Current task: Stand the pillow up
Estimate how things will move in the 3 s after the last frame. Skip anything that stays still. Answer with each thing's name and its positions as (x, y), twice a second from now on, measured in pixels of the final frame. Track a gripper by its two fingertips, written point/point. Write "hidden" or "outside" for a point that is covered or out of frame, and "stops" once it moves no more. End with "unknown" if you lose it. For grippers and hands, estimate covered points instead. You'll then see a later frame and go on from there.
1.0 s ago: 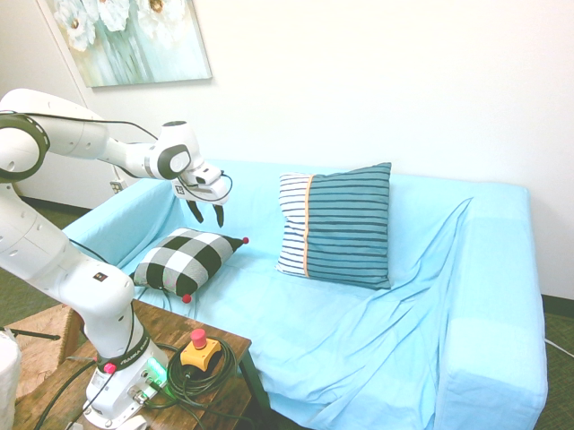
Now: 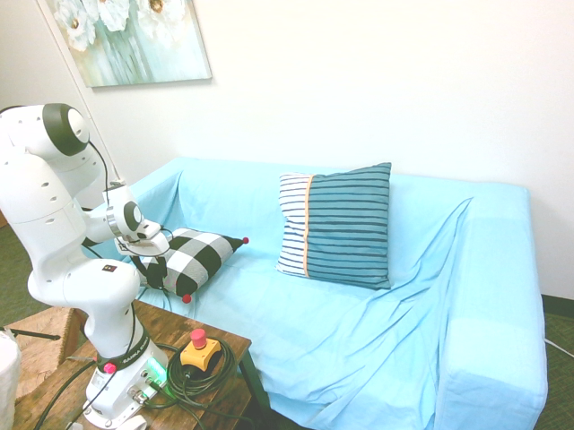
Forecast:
black and white checkered pillow: (184, 261) (184, 261) (190, 251) (197, 239) (207, 225) (223, 214) (223, 214)
robot gripper: (145, 273)/(165, 276) (143, 293)/(162, 297) (156, 273)/(171, 277) (174, 244)/(183, 248) (192, 213)/(197, 216) (195, 196)/(212, 200) (197, 208)/(215, 211)

